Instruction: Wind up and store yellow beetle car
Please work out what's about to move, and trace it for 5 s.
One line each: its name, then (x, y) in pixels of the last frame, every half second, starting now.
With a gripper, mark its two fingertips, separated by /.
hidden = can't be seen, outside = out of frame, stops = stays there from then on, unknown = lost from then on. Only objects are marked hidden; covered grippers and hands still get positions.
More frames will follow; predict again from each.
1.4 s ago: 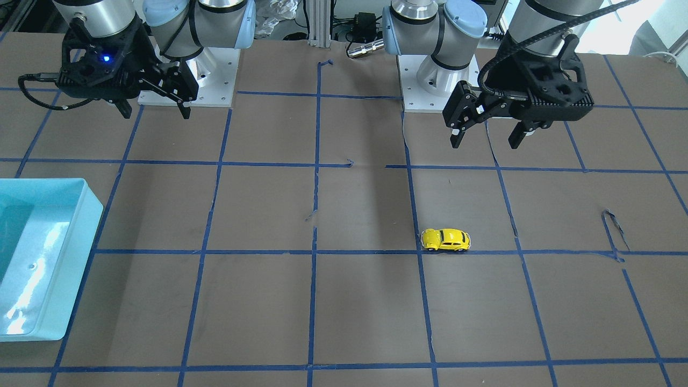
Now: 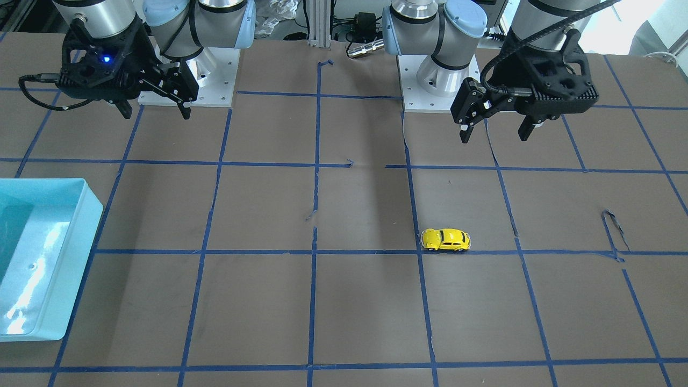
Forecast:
robot's left gripper: (518, 137)/(465, 139) (518, 138)/(465, 139) (520, 140)/(467, 142) (520, 142)/(467, 144) (503, 167)/(453, 157) (487, 197)/(448, 171) (463, 223)/(441, 189) (451, 237)/(441, 202) (453, 251)/(447, 217) (453, 254)/(447, 223) (450, 252)/(445, 226)

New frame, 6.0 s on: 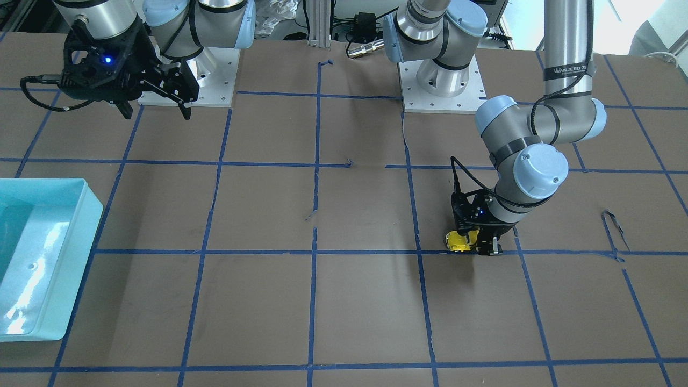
yellow beetle toy car: (470, 241) (482, 238) (500, 236) (520, 234) (525, 233) stops
robot's left gripper: (473, 248)/(469, 232) (483, 245)/(480, 229) (501, 244)/(497, 228) (522, 242)/(517, 227) (537, 239)/(532, 224) (541, 242)/(536, 224) (548, 249)/(538, 216) (547, 248)/(538, 216) (547, 248)/(537, 216) (545, 252)/(536, 223) (554, 258)/(544, 228)

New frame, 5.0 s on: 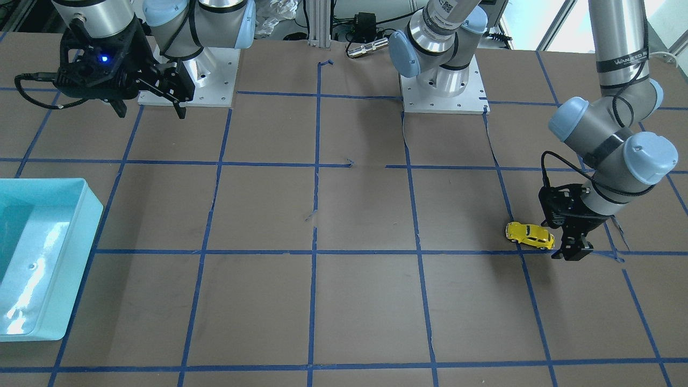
yellow beetle toy car: (529, 234) (528, 234) (528, 234) (528, 234) (528, 234) (522, 235) (515, 236) (494, 237) (457, 239) (437, 240) (433, 240)
robot's left gripper: (554, 257)/(544, 227) (549, 238)/(539, 208) (549, 241)/(539, 209) (530, 247)/(524, 214) (530, 248)/(523, 214) (532, 252)/(529, 225) (534, 244)/(531, 228) (495, 249)/(492, 230) (455, 247)/(452, 229) (438, 247)/(434, 230) (433, 247)/(430, 230)

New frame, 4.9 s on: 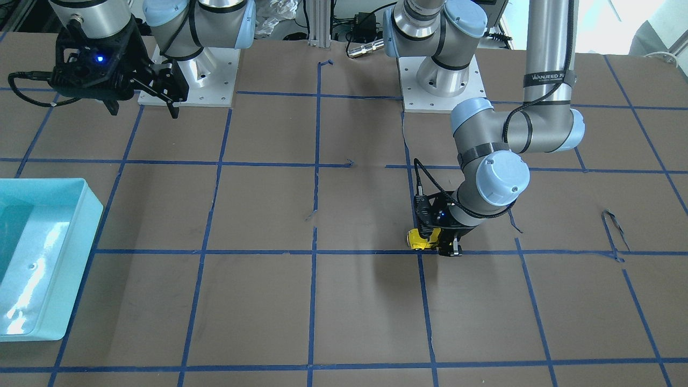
yellow beetle toy car: (431, 240) (440, 240) (449, 240) (456, 240) (459, 240) (461, 240) (415, 242) (329, 246) (244, 250) (197, 252) (187, 253)
robot's left gripper: (434, 247)/(430, 230) (436, 249)/(433, 232) (449, 251)/(446, 234) (461, 248)/(457, 231) (472, 247)/(468, 231) (478, 248)/(473, 231) (485, 256)/(475, 222) (482, 254)/(468, 220) (463, 234)/(438, 197) (469, 208)/(425, 183) (480, 172)/(429, 164)
robot's right gripper: (174, 114)/(119, 112) (174, 114)/(119, 112) (178, 115)/(123, 113) (179, 121)/(123, 119) (179, 125)/(123, 123) (178, 125)/(123, 123) (179, 125)/(124, 123) (180, 129)/(125, 127) (177, 136)/(123, 135) (175, 144)/(120, 153) (159, 161)/(113, 190)

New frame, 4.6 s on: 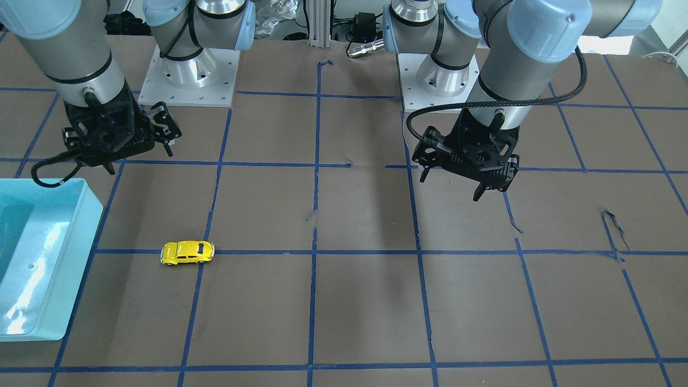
yellow beetle toy car: (187, 253) (187, 253) (187, 253) (187, 253) (187, 253) (185, 254) (182, 256) (130, 254) (60, 250) (34, 255) (16, 262)
robot's left gripper: (472, 199)/(424, 180) (486, 160)/(434, 155) (504, 151)/(452, 151) (507, 146)/(454, 146) (508, 145)/(455, 145) (516, 146)/(463, 148) stops
robot's right gripper: (170, 150)/(117, 164) (158, 169)/(116, 202) (163, 204)/(141, 242) (180, 220)/(168, 257) (188, 235)/(177, 272) (191, 237)/(181, 273) (188, 248)/(183, 266) (159, 250)/(151, 270) (70, 239)/(56, 263) (11, 236)/outside (13, 253)/(3, 274)

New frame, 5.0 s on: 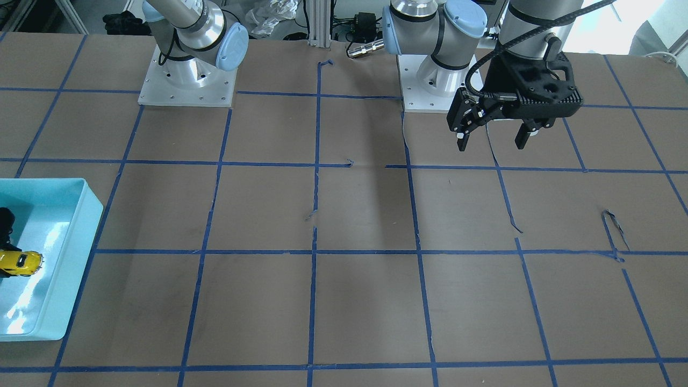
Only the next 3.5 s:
yellow beetle toy car: (15, 262) (19, 267) (24, 272) stops
robot's right gripper: (14, 254)/(4, 275) (26, 256)/(17, 276) (16, 241)/outside outside (22, 169)/outside (93, 166)/(35, 163) (160, 152)/(104, 146) (169, 143)/(115, 138)

